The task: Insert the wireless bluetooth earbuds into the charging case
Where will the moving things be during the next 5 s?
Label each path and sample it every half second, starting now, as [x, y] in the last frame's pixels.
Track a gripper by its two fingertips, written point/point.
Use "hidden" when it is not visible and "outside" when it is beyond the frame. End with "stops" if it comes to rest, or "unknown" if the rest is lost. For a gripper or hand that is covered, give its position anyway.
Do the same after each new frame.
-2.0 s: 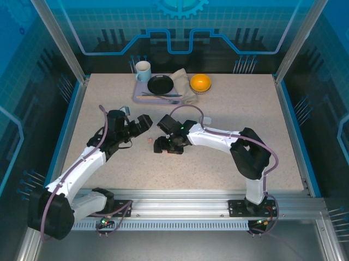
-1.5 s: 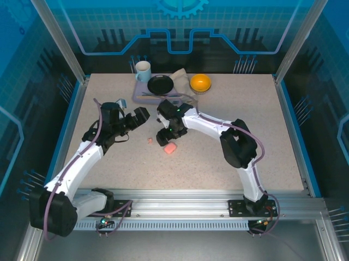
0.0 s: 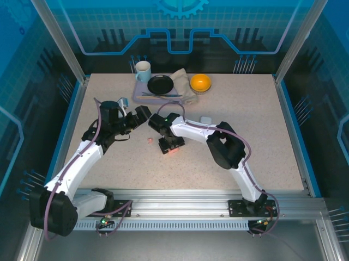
pink charging case: [173, 148] [188, 148] [193, 146] [193, 142] [193, 137] [188, 133] [182, 128] [176, 124] [175, 123] stops
robot's left gripper: [137, 122]/[150, 112] [145, 126]/[156, 117] [167, 146]/[179, 143] [177, 143]/[187, 140] [185, 136]/[191, 134] [187, 135]/[192, 133] [190, 133]/[192, 132] [176, 125]/[178, 125] stops
robot's right gripper: [168, 151]/[178, 146] [189, 150]/[199, 153] [191, 138]/[199, 145] [189, 132]/[196, 141] [187, 130]/[194, 139] [187, 129]/[193, 137] [187, 126]/[194, 137] [196, 109]/[205, 119] [181, 115]/[187, 117] [177, 117]/[182, 118] [180, 120]/[185, 121]

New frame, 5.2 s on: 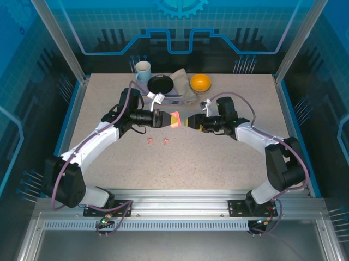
pink charging case: [175, 120] [175, 118] [175, 117] [175, 116] [182, 110] [185, 120] [181, 124] stops
robot's left gripper: [174, 121]/[176, 121] [175, 120]/[176, 120] [175, 119]/[176, 119] [174, 118]/[176, 118] [169, 106]/[176, 108] [172, 116]/[177, 115] [177, 124]/[181, 122] [178, 126]/[180, 125] [178, 128]/[179, 127] stops
robot's right gripper: [185, 123]/[190, 126] [187, 121]/[190, 122] [180, 121]/[182, 121] [178, 120]/[178, 120] [186, 110]/[186, 110] [190, 120]/[190, 120] [185, 123]/[185, 123] stops

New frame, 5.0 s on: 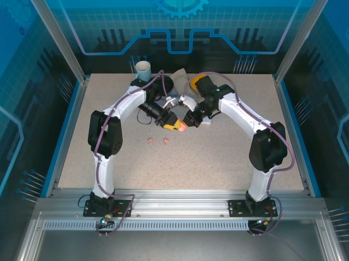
pink charging case: [181, 126] [180, 126] [180, 126] [181, 125] [178, 119] [159, 106] [142, 103] [136, 107] [132, 111] [136, 112] [137, 112]
robot's left gripper: [178, 129]/[179, 128] [179, 127]/[181, 126] [179, 128]/[181, 127] [179, 128]/[181, 127] [178, 125]/[179, 125] [160, 110]/[163, 112] [142, 104]/[146, 106] [136, 113]/[139, 114] [135, 112]/[138, 113] [138, 114]/[142, 115] [140, 113]/[143, 115]
robot's right gripper: [184, 124]/[184, 124] [184, 123]/[184, 123] [184, 123]/[184, 123] [184, 122]/[184, 122] [191, 111]/[197, 108] [195, 118]/[204, 119] [169, 133]/[179, 133] [164, 136]/[174, 138] [157, 134]/[167, 134] [164, 140]/[174, 141] [164, 140]/[173, 142]

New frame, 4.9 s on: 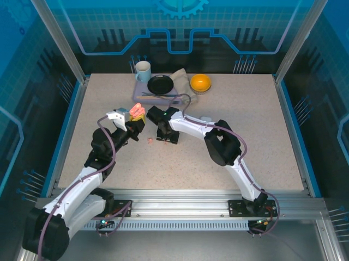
pink charging case: [137, 111] [138, 112] [138, 112] [142, 112] [159, 114] [180, 114] [183, 108] [185, 103] [187, 97] stops
pink earbud: [166, 141] [167, 142] [169, 142] [173, 142] hidden hidden hidden hidden hidden hidden hidden
robot's left gripper: [140, 113]/[143, 115] [140, 113]/[143, 115] [140, 113]/[143, 115] [144, 114]/[147, 116] [163, 115]/[165, 118] [183, 115]/[186, 119] [187, 105]/[190, 108] [188, 100]/[191, 103] [189, 99]/[192, 103] stops
robot's right gripper: [164, 139]/[173, 141] [165, 140]/[172, 142] [167, 141]/[171, 142] [175, 137]/[179, 138] [200, 114]/[204, 116] [201, 86]/[204, 87] [187, 100]/[190, 99] [184, 103]/[186, 102] [191, 95]/[193, 95] [189, 94]/[191, 94] [188, 95]/[189, 95]

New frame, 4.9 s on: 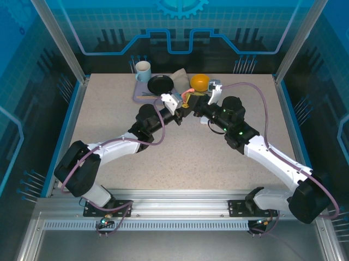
pink charging case: [188, 96] [189, 96] [189, 95] [189, 95] [186, 94] [163, 85] [145, 76] [138, 73] stops
pink earbud: hidden hidden hidden hidden hidden [167, 85] [148, 75] [141, 72] stops
robot's left gripper: [190, 98]/[193, 101] [190, 98]/[193, 102] [190, 98]/[193, 101] [191, 98]/[194, 102] [190, 98]/[193, 101] [161, 84]/[165, 87] [145, 78]/[149, 80] [139, 74]/[143, 76] stops
robot's right gripper: [188, 94]/[190, 94] [188, 97]/[189, 97] [188, 98]/[191, 98] [187, 98]/[192, 97] [191, 91]/[201, 92] [193, 105]/[204, 108] [156, 130]/[169, 130] [148, 141]/[159, 140] [147, 140]/[157, 140] [150, 140]/[156, 140] [156, 140]/[160, 140]

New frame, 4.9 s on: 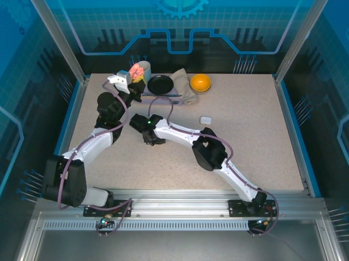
pink charging case: [136, 72] [137, 72] [140, 75] [148, 82] [149, 83] stops
pink earbud: [140, 71] [141, 71] [143, 74] [151, 81] [152, 82] stops
robot's left gripper: [138, 74]/[142, 75] [139, 75]/[143, 76] [142, 78]/[146, 79] [149, 84]/[153, 86] [152, 85]/[155, 87] stops
robot's right gripper: [154, 140]/[159, 140] [169, 143]/[173, 142] [181, 140]/[186, 139] [183, 138]/[188, 136] [183, 142]/[192, 140] [181, 141]/[191, 140] [184, 142]/[193, 142] [185, 142]/[192, 142] [185, 142]/[192, 142] [185, 141]/[190, 141] [188, 139]/[193, 139]

